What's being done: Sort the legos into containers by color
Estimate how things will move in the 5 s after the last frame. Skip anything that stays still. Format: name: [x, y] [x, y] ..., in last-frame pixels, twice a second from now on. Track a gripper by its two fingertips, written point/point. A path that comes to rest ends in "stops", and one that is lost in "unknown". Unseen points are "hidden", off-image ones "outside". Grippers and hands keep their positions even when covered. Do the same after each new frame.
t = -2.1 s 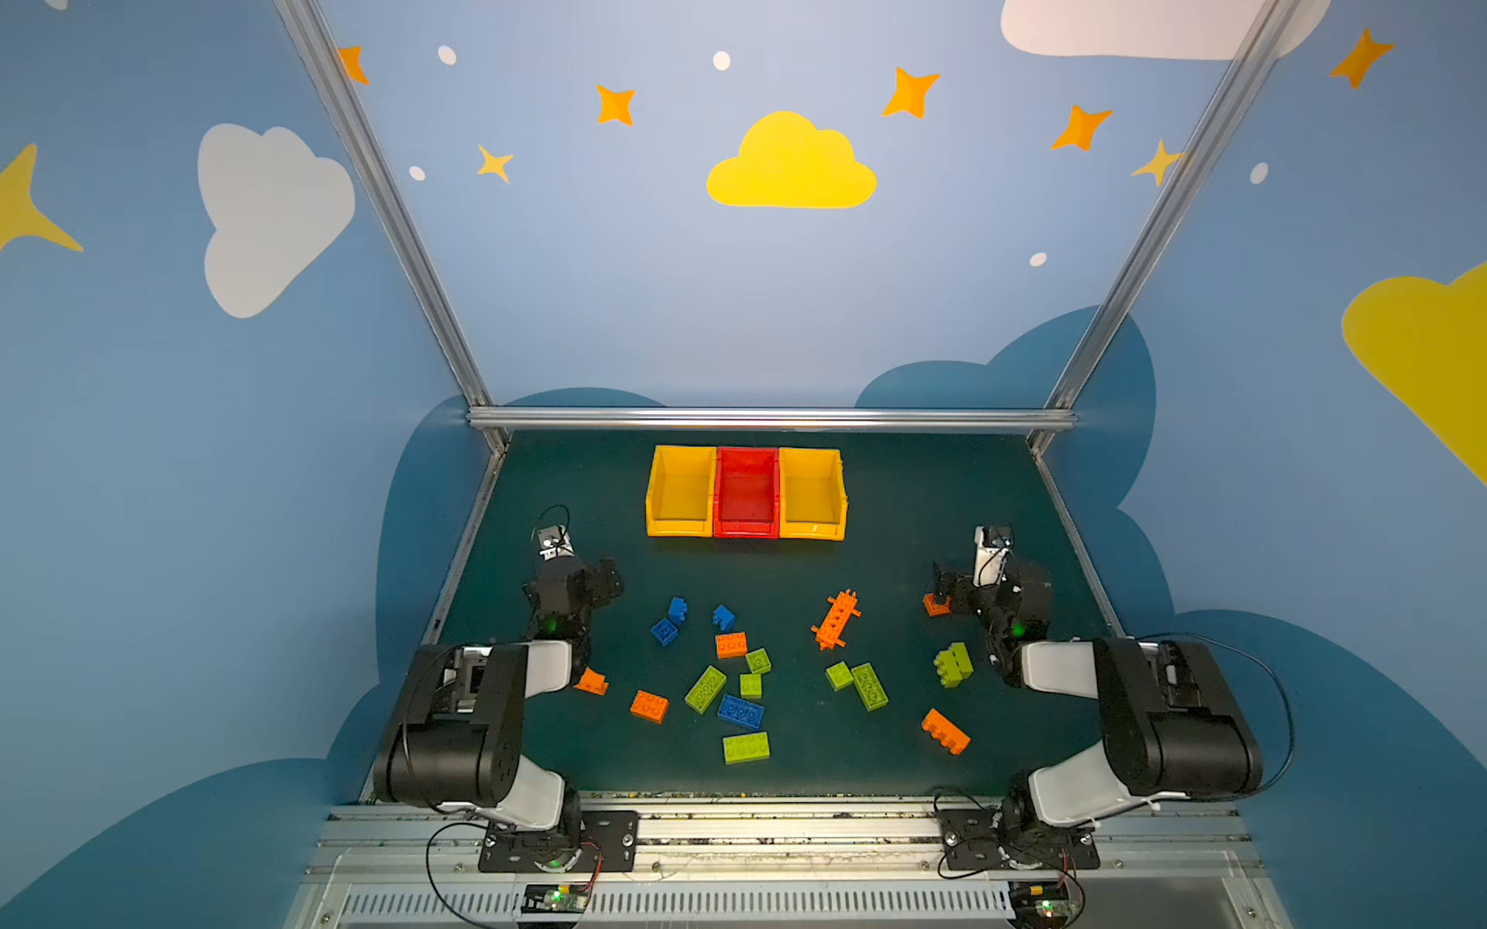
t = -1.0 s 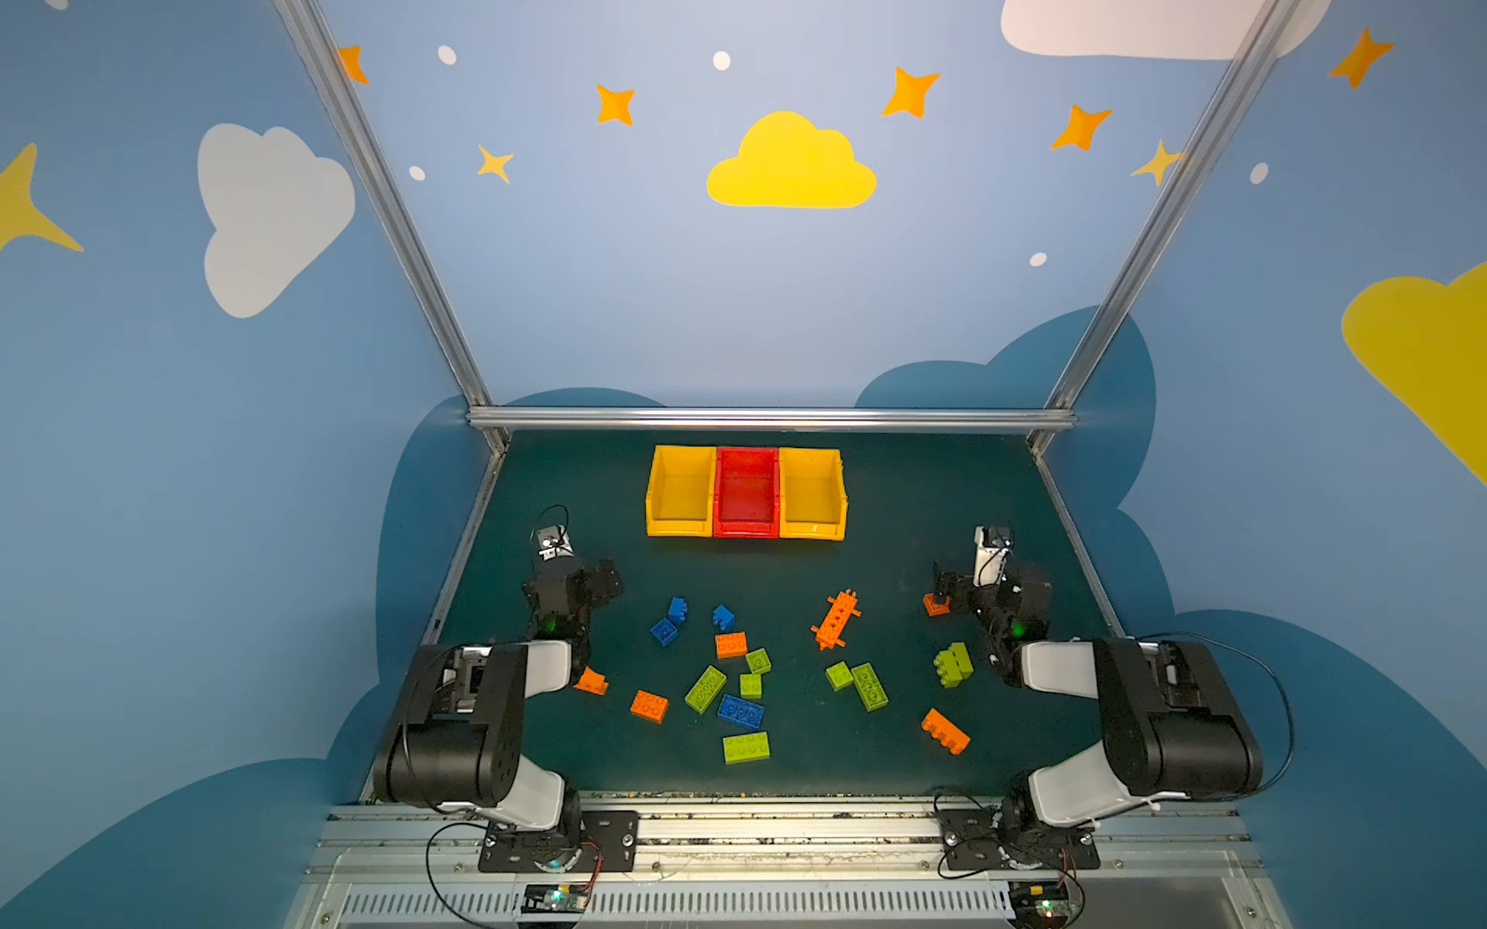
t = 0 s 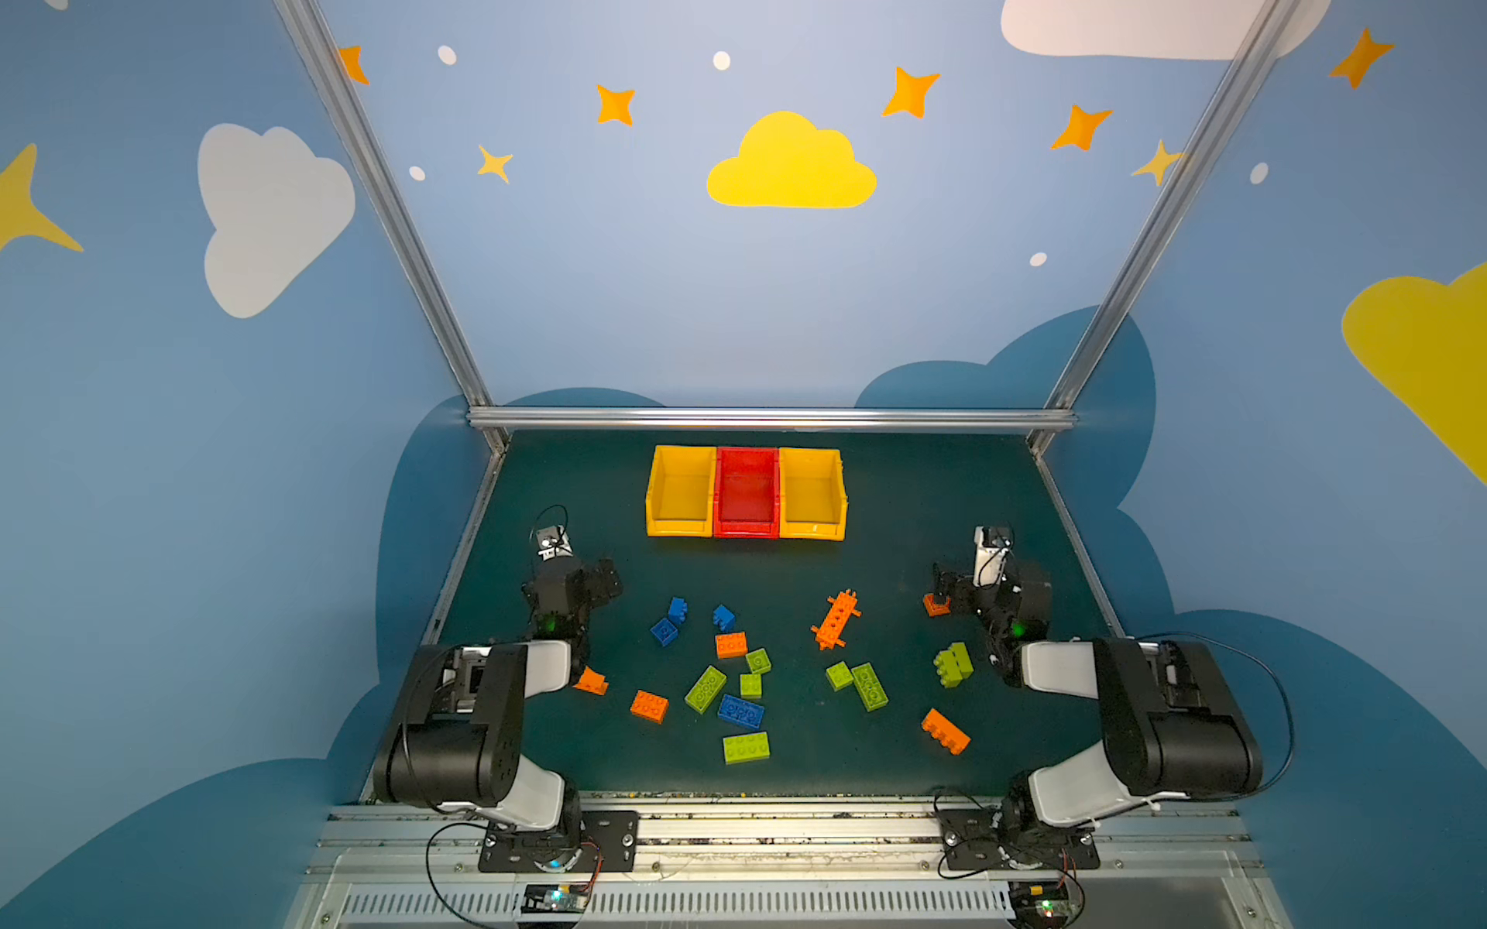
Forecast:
small orange lego brick: [941, 602] [941, 602] [941, 602] [941, 602] [941, 602] hidden hidden hidden hidden hidden [906, 548]
left gripper: [606, 560]/[620, 590] [606, 560]/[620, 590] [606, 560]/[620, 590] [604, 554]/[618, 584] [652, 541]/[664, 573] [745, 608]/[743, 651] [765, 639]/[758, 682] [773, 643]/[764, 685] [773, 640]/[764, 682] stops
right gripper: [936, 567]/[936, 599] [936, 567]/[936, 599] [948, 546]/[948, 581] [942, 566]/[942, 599] [963, 509]/[955, 543] [932, 569]/[928, 606] [923, 579]/[921, 613] [918, 578]/[918, 608] [916, 574]/[916, 601] [914, 569]/[914, 593] [893, 531]/[893, 552]

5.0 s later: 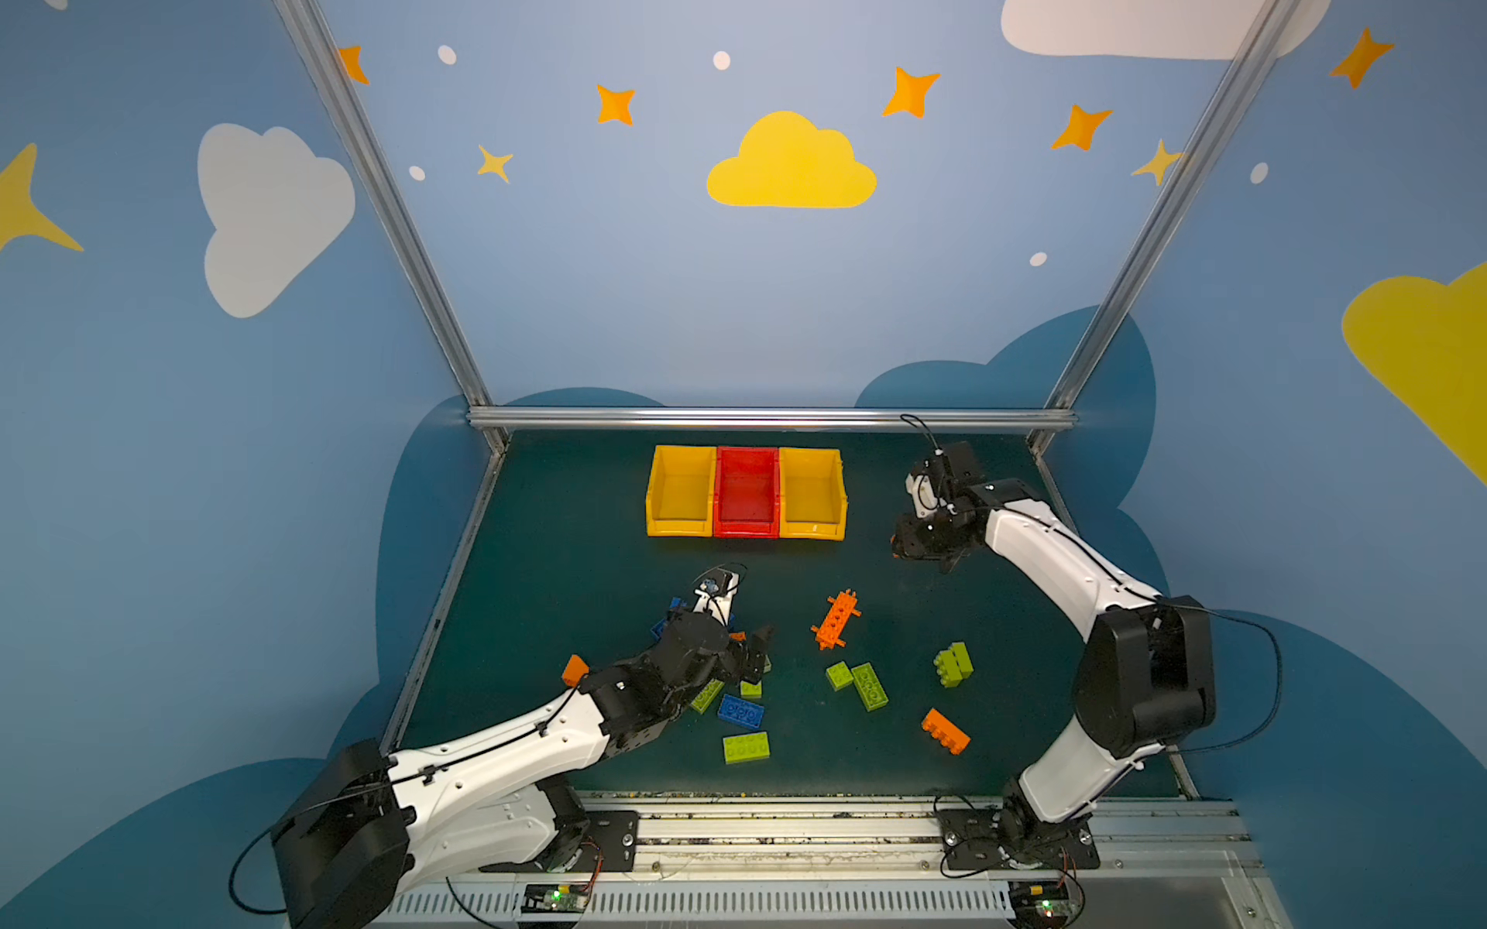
small orange lego brick: [906, 548] hidden [806, 502] [804, 516] [804, 516] [804, 516] [804, 516] hidden [804, 516] stops
long orange lego chassis: [836, 618] [836, 618] [836, 618] [836, 618] [836, 618] [832, 620] [832, 620] [825, 563] [815, 493] stops
left gripper: [769, 629]/[764, 674] [753, 626]/[750, 670] [741, 627]/[743, 669] [750, 636]/[743, 680] [734, 685]/[725, 732] [728, 685]/[718, 732] [725, 685]/[718, 732] [728, 685]/[721, 731] [733, 680]/[726, 725] [749, 669]/[740, 716] [757, 674]/[743, 722]
right gripper: [897, 534]/[897, 555] [833, 483]/[833, 504] [797, 471]/[797, 497] [815, 471]/[813, 506] [820, 602]/[853, 627] [811, 615]/[846, 631] [813, 620]/[844, 630] [807, 564]/[839, 572] [801, 490]/[830, 500] [810, 496]/[838, 516] [876, 576]/[887, 619]

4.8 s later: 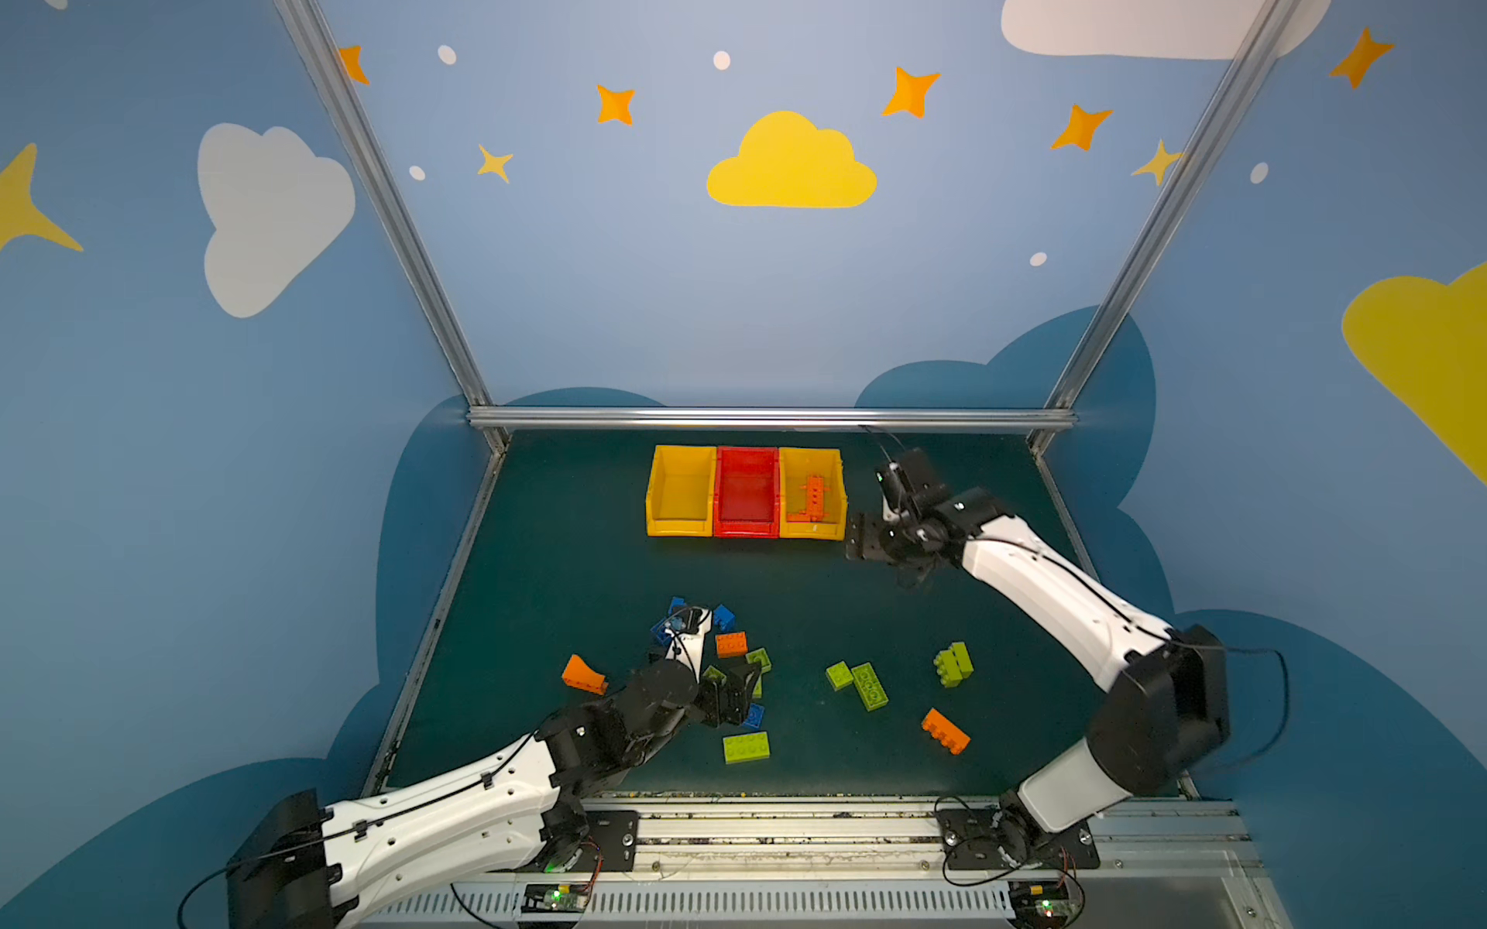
oblong orange lego brick: [946, 732] [946, 732] hidden [922, 727] [915, 723] [906, 718] [873, 586] [820, 502] [799, 497] stops
left gripper: [757, 669]/[743, 718] [757, 685]/[743, 732] [755, 690]/[739, 736] [750, 685]/[734, 734] [748, 685]/[733, 734] [743, 685]/[732, 734] [740, 675]/[732, 724] [726, 657]/[723, 702] [734, 640]/[733, 684] [757, 636]/[759, 673] [763, 630]/[764, 660]
right gripper: [855, 518]/[853, 557] [918, 692]/[955, 741] [908, 720]/[950, 755] [888, 713]/[934, 746] [890, 717]/[930, 732] [888, 718]/[922, 722] [858, 588]/[890, 593] [810, 501]/[838, 507] [805, 469]/[809, 498] [838, 567]/[836, 605] [872, 612]/[872, 659]

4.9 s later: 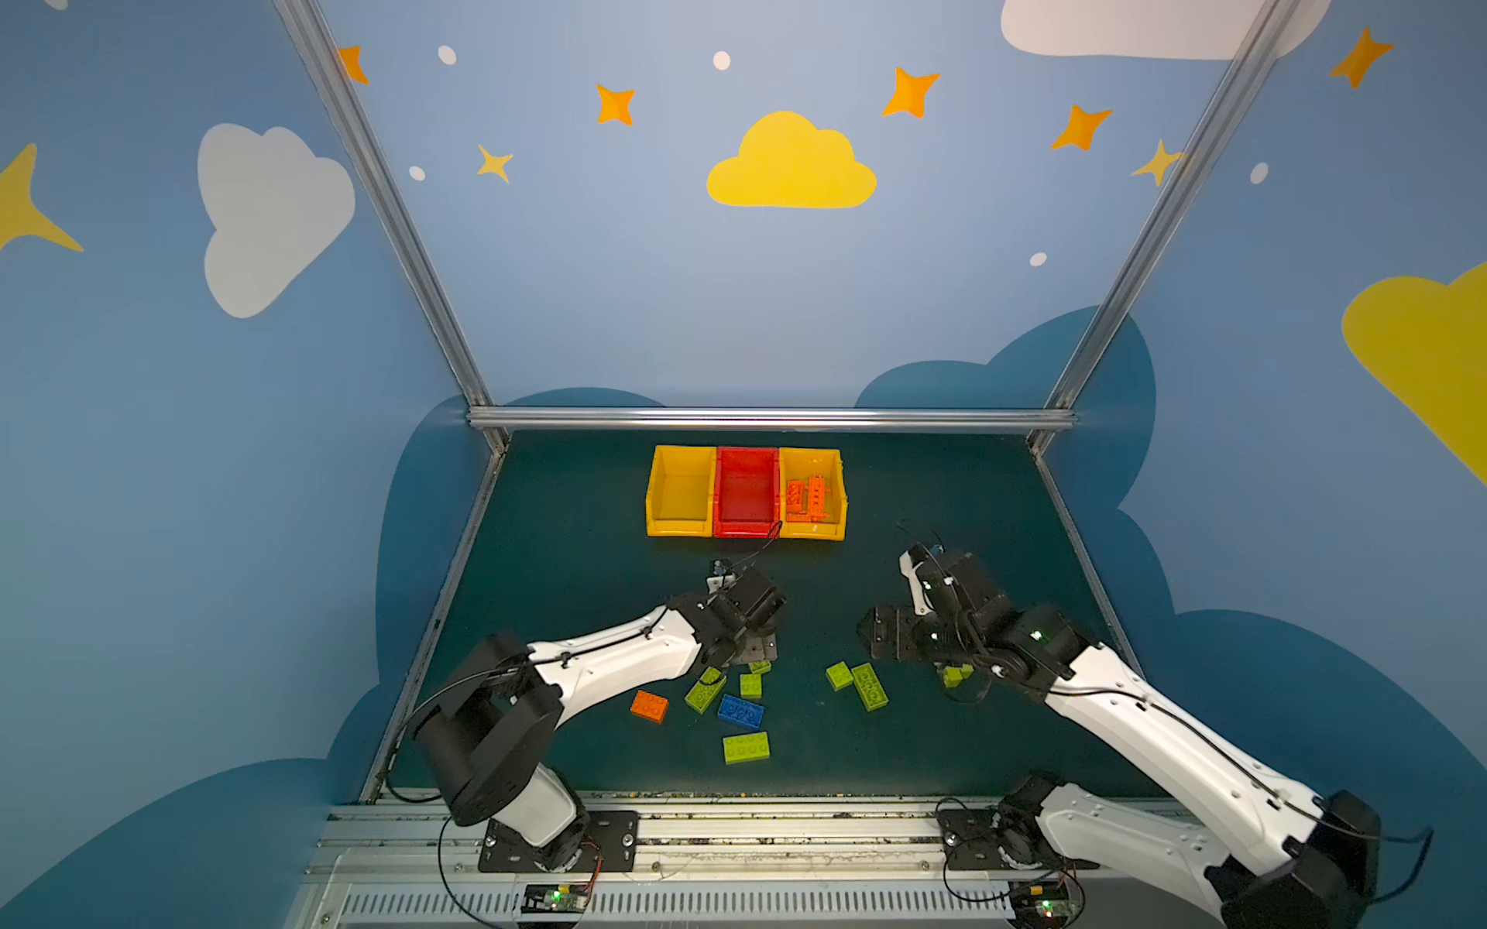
left gripper: [769, 629]/[769, 660] [741, 634]/[743, 660] [739, 634]/[741, 657] [781, 578]/[782, 601] [825, 511]/[825, 534] [825, 478]/[822, 504] [831, 473]/[828, 508] [738, 560]/[728, 596] [639, 650]/[622, 684] [616, 658]/[597, 693] [608, 662]/[592, 692]
right gripper: [871, 611]/[871, 657] [874, 618]/[874, 664] [871, 620]/[874, 667] [885, 625]/[886, 671] [901, 634]/[901, 680] [913, 639]/[911, 685] [917, 644]/[915, 691] [896, 648]/[895, 696] [873, 650]/[873, 699] stops

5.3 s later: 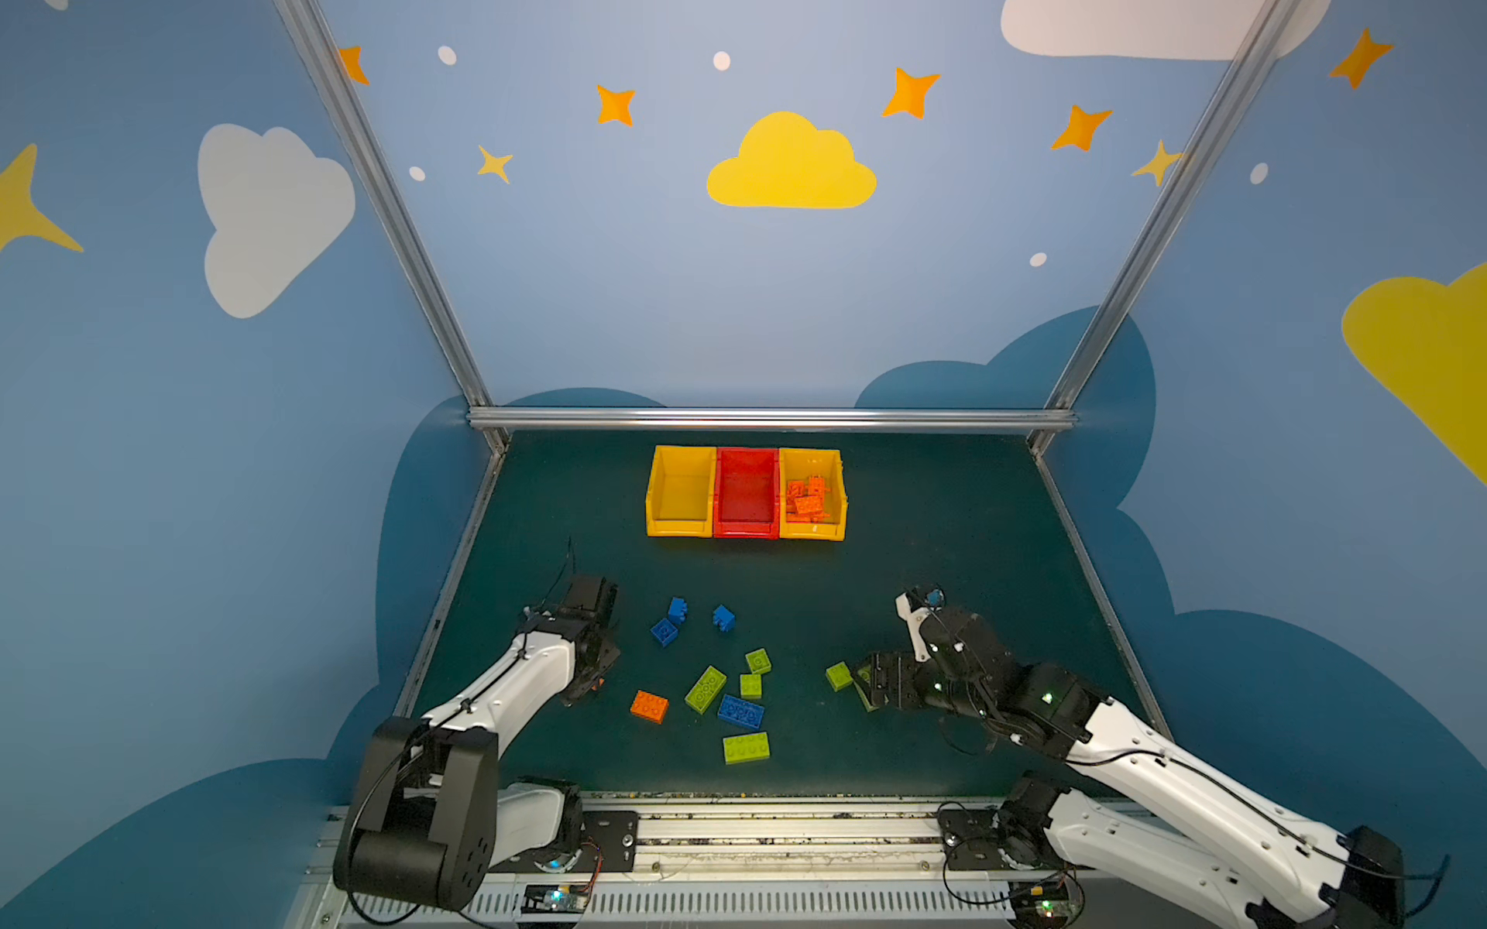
left gripper: [606, 664]/[592, 690] [630, 629]/[616, 654] [685, 574]/[672, 597] [774, 500]/[764, 523] [830, 453]/[824, 478] [837, 449]/[832, 476] [820, 454]/[819, 487] [758, 543]/[753, 577] [686, 653]/[675, 686] [659, 698]/[646, 727] [662, 699]/[651, 722]
right gripper: [869, 657]/[871, 706] [877, 656]/[877, 704] [878, 657]/[878, 706] [900, 663]/[899, 712] [915, 667]/[913, 716] [921, 669]/[917, 717] [924, 669]/[920, 720] [908, 666]/[905, 716] [887, 663]/[886, 710] [875, 664]/[875, 710] [869, 667]/[869, 713]

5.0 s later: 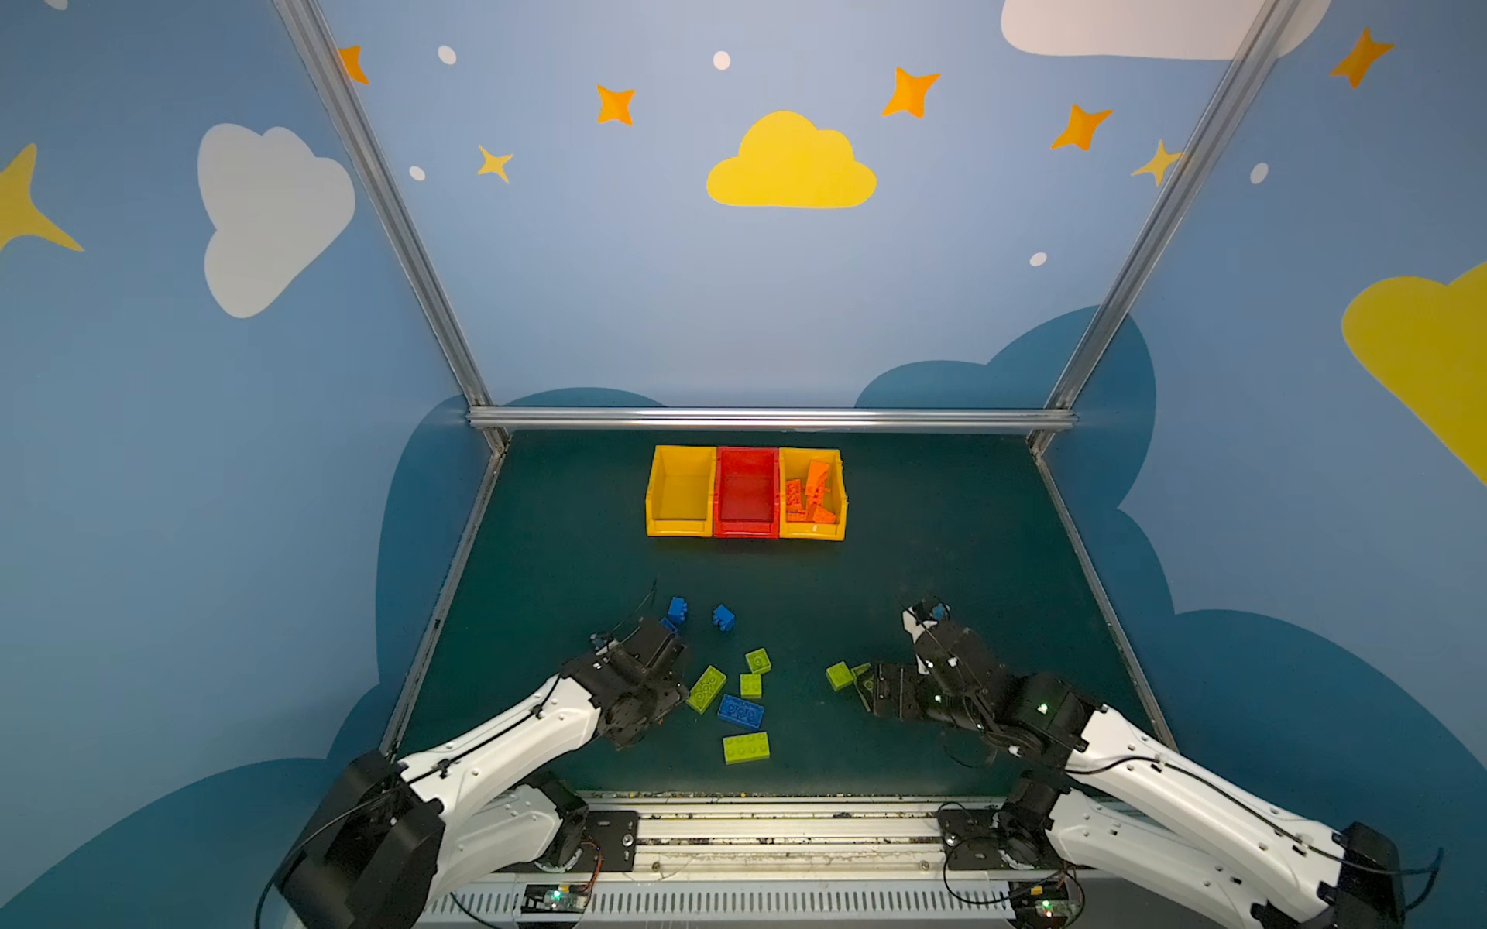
small orange lego brick: hidden hidden hidden [740, 561] [773, 523] [800, 493] stops
long green lego brick: [869, 685] [869, 685] [869, 685] [869, 685] [869, 685] [869, 685] [869, 685] [869, 685] [870, 686] [864, 674] [853, 655]
left gripper: [662, 699]/[651, 722] [693, 645]/[682, 669] [725, 592]/[713, 615] [757, 542]/[744, 566] [792, 498]/[775, 522] [813, 471]/[795, 498] [778, 513]/[771, 547] [728, 579]/[728, 619] [691, 632]/[695, 673] stops
right gripper: [869, 667]/[869, 713] [882, 672]/[881, 719] [896, 677]/[892, 726] [900, 664]/[896, 713] [891, 623]/[889, 672] [886, 596]/[886, 644] [902, 625]/[900, 674] [890, 653]/[890, 697] [867, 677]/[879, 699] [852, 676]/[880, 671] [841, 655]/[869, 650]

